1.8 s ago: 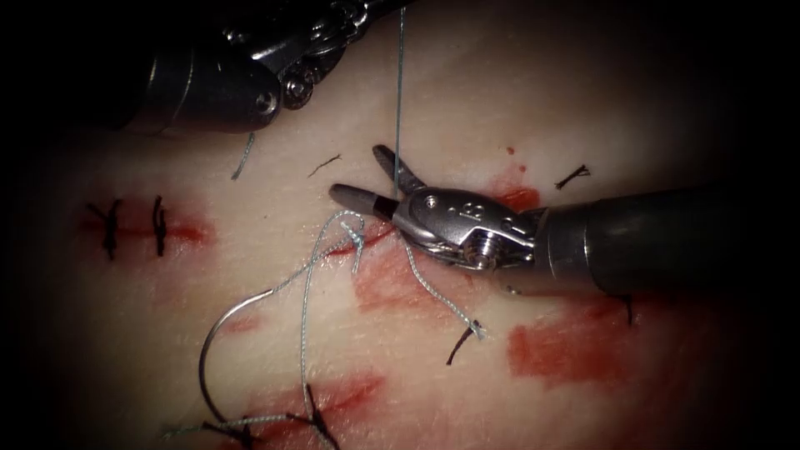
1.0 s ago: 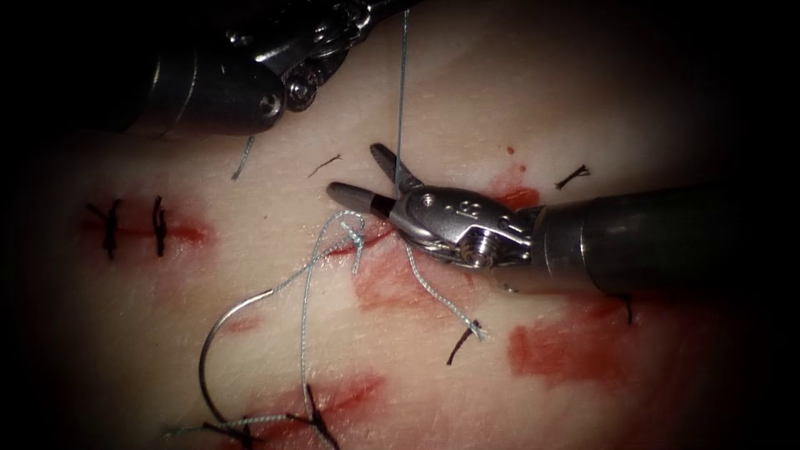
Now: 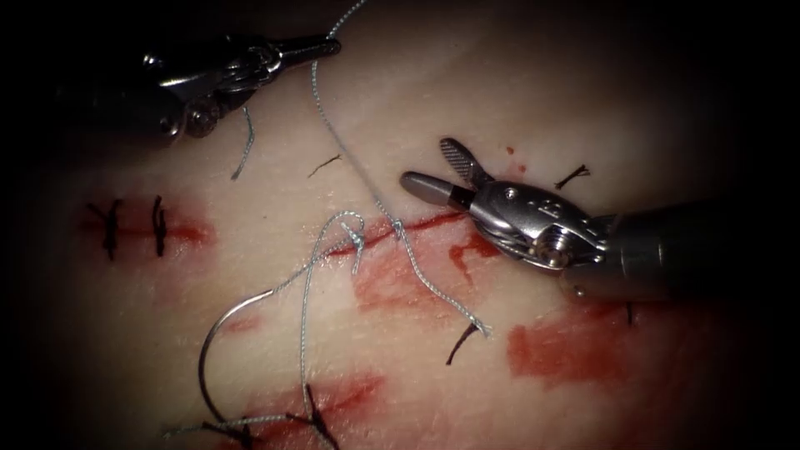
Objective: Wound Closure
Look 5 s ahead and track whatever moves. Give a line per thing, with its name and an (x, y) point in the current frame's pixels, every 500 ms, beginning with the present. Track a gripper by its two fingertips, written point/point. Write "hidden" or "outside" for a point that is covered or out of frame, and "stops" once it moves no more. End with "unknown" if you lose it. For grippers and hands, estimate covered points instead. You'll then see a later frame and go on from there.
long teal thread strand: (334, 69) (383, 81) (431, 94) stops
short knotted teal thread: (441, 292) (441, 292) (441, 292) (441, 292) (441, 292) (441, 292) (441, 290) (432, 244) (428, 200) (427, 174) (430, 166)
left gripper: (336, 41)/(339, 50) outside outside outside (472, 283)/(452, 325) (487, 299)/(467, 337) (493, 309)/(481, 332) (478, 225)/(475, 236) (461, 172)/(461, 184) (457, 142)/(457, 156) (461, 134)/(460, 148)
right gripper: (444, 140)/(401, 179) (461, 143)/(419, 184) (478, 146)/(436, 189) (508, 131)/(467, 171) (538, 116)/(499, 152) (537, 117)/(496, 154) (530, 121)/(489, 159) (532, 122)/(490, 161) (523, 179)/(485, 223) (473, 199)/(436, 247) (418, 189)/(379, 239)

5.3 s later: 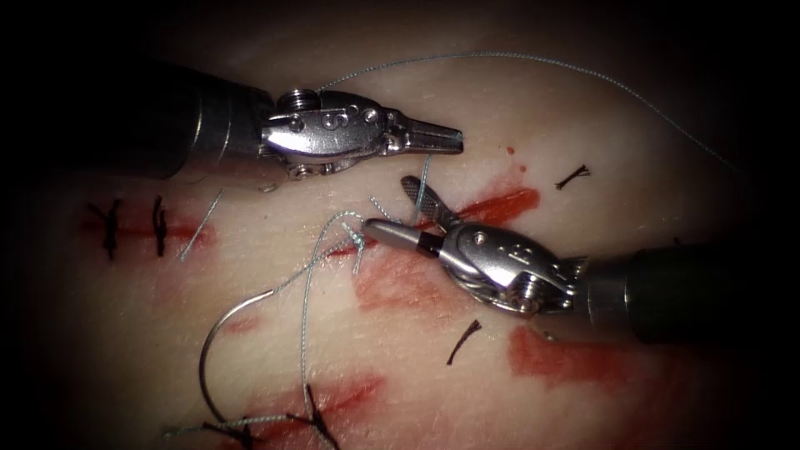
curved suture needle: (219, 345) (219, 345) (219, 345) (219, 345) (219, 345) (219, 345) (219, 345) (219, 345) (218, 348) (207, 357) (180, 369)
short knotted teal thread: (431, 166) (432, 167) (434, 169) (432, 168) (427, 165) (301, 105) (176, 112) (199, 120) stops
short frayed teal thread: (225, 425) (225, 425) (225, 425) (225, 425) (225, 425) (225, 425) (225, 425) (225, 425) (222, 424) (210, 416) (187, 395)
left gripper: (462, 135)/(462, 149) (464, 137)/(464, 151) (465, 139)/(465, 153) (464, 138)/(463, 153) (461, 135)/(460, 148) (334, 70)/(336, 84) (193, 69)/(202, 97) (205, 153)/(225, 210) (237, 302)/(237, 318) (228, 333)/(226, 339) (218, 326)/(214, 332)
right gripper: (405, 177)/(364, 226) (385, 175)/(344, 222) (379, 171)/(339, 218) (374, 173)/(340, 214) (365, 182)/(346, 207) (412, 133)/(371, 179) (473, 102)/(430, 143) (474, 105)/(430, 145) stops

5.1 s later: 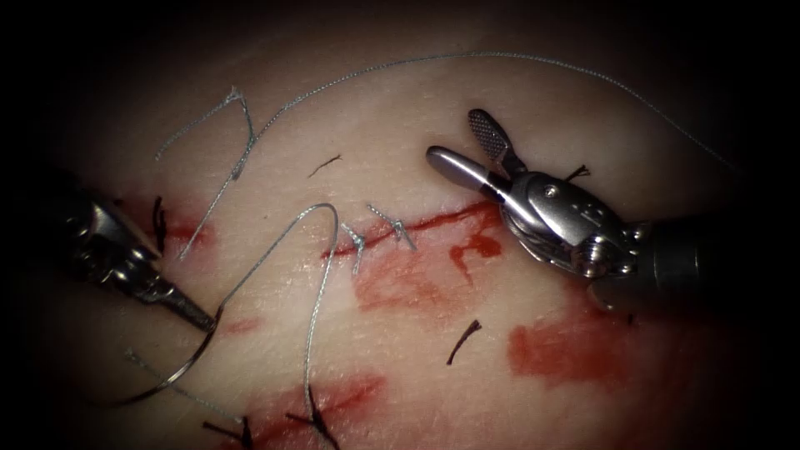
curved suture needle: (172, 373) (172, 373) (174, 377) (176, 381) (176, 381) (179, 391) (180, 392) (180, 394) stops
long teal suture thread with loop: (305, 295) (305, 295) (304, 297) (302, 299) (301, 299) (299, 321) (299, 325) (292, 319) (285, 313) (278, 307) (277, 308)
short frayed teal thread: (181, 390) (181, 390) (180, 392) (180, 394) (180, 395) (184, 405) (185, 406) (187, 401) (189, 395) stops
left gripper: (215, 324)/(211, 330) (152, 378)/(147, 385) (141, 406)/(137, 414) (135, 394)/(131, 401) (149, 409)/(144, 416) (156, 426)/(151, 433) (154, 402)/(149, 409) (159, 403)/(154, 410) (165, 408)/(160, 416) (170, 412)/(165, 419) (172, 414)/(177, 431)

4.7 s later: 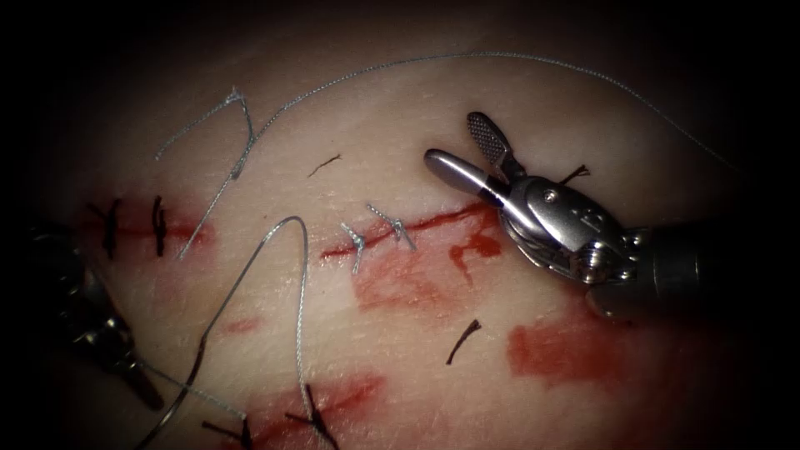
curved suture needle: (179, 399) (175, 400) (179, 401) (203, 285) (262, 226) (281, 231) (292, 245) (300, 254) (309, 257) (331, 251) (371, 234)
long teal suture thread with loop: (280, 309) (276, 307) (299, 319) (334, 267) (343, 201) (348, 183) (361, 189) (374, 209) (386, 214) (401, 212) (422, 204)
long teal thread strand: (431, 94) (431, 94) (431, 94) (431, 94) (461, 121) (504, 133) (512, 135) stops
short frayed teal thread: (191, 390) (189, 391) (194, 391) (210, 270) (266, 209) (294, 208) (306, 219) (320, 223) (329, 223) (349, 220) (386, 215)
small bent teal thread scrap: (246, 140) (246, 140) (246, 140) (246, 140) (233, 153) stops
tiny black thread scrap: (325, 165) (325, 165) (325, 165) (325, 165) (325, 165) (337, 182) stops
left gripper: (162, 401)/(158, 409) (176, 420)/(186, 442) (175, 416)/(170, 424) (216, 287)/(211, 296) (284, 223)/(281, 231) (302, 226)/(298, 234) (312, 238)/(308, 246) (321, 247)/(317, 255) (330, 252)/(326, 260) (316, 231)/(318, 253) (264, 175)/(286, 233)
right gripper: (471, 114)/(426, 155) (472, 115)/(426, 156) (471, 115)/(425, 156) (468, 117)/(422, 158) (503, 80)/(453, 116) (504, 69)/(453, 108) (385, 157)/(369, 174) (372, 152)/(337, 189) (356, 166)/(332, 192) (355, 175)/(346, 189) (389, 159)/(382, 174)

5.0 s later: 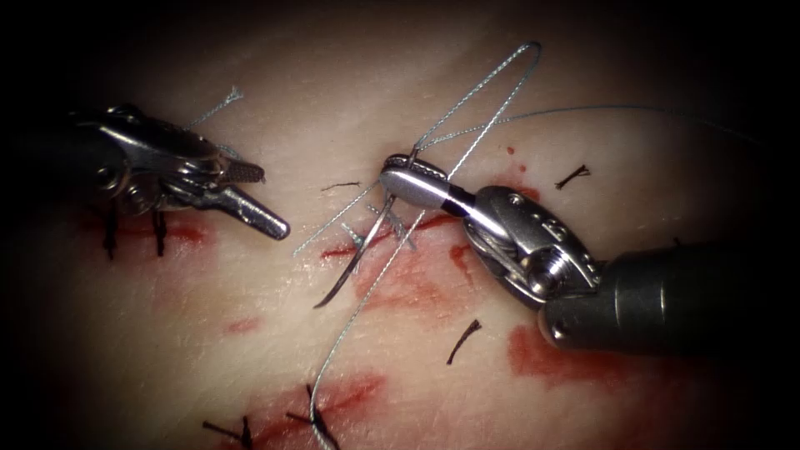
curved suture needle: (371, 234) (360, 239) (355, 241) (362, 238) (370, 226) (376, 221) (409, 181) (480, 125) (629, 98) (629, 65) (535, 76)
long teal suture thread with loop: (422, 204) (414, 202) (411, 201) (416, 200) (423, 197) (427, 195) (453, 196) (489, 202) (506, 229) (499, 202) (472, 171)
long teal thread strand: (512, 135) (512, 135) (512, 135) (512, 135) (512, 135) (512, 135) (521, 134) (548, 140) (632, 176) (685, 202) (685, 202)
short frayed teal thread: (386, 215) (373, 215) (324, 197) (221, 151) (189, 220) (217, 276) (231, 297) stops
left gripper: (264, 175)/(286, 233) (343, 190)/(350, 230) (349, 172)/(347, 198) (242, 106)/(244, 122) (200, 81)/(208, 183) (200, 128)/(195, 243) (223, 119)/(224, 232) (253, 76)/(269, 184) (259, 74)/(272, 185) (280, 86)/(291, 193) (344, 145)/(351, 228)
right gripper: (389, 159)/(382, 174) (375, 163)/(369, 177) (370, 164)/(363, 178) (376, 161)/(369, 176) (384, 150)/(378, 165) (390, 147)/(384, 162) (432, 111)/(423, 125) (513, 60)/(501, 72) (661, 34)/(652, 44) (665, 9)/(656, 19) (574, 25)/(562, 36)

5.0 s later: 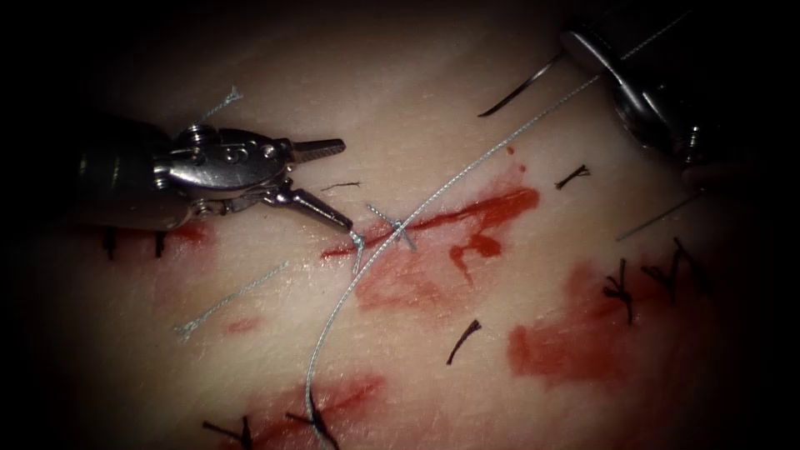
curved suture needle: (535, 76) (509, 98) (482, 119) (467, 120) (483, 126) (499, 132) (503, 136) (488, 139) (473, 141) (462, 145) (452, 148)
long teal suture thread with loop: (472, 171) (462, 161) (451, 151) (439, 135) (425, 131) (411, 127) (403, 128) (403, 134) (404, 140) (400, 149) (394, 160)
left gripper: (344, 145)/(351, 228) (385, 158)/(395, 238) (425, 171)/(439, 248) (437, 170)/(453, 230) (427, 170)/(442, 227) (418, 170)/(431, 225) (423, 183)/(434, 231) (449, 215)/(457, 247) (475, 247)/(480, 264) (467, 255)/(471, 266) (438, 246)/(443, 257)
right gripper: (574, 25)/(562, 36) (550, 42)/(540, 55) (526, 59)/(517, 75) (517, 53)/(510, 72) (519, 59)/(515, 79) (522, 65)/(521, 85) (517, 73)/(517, 93) (501, 83)/(501, 102) (485, 92)/(485, 112) (471, 102)/(471, 120) (458, 110)/(458, 127)

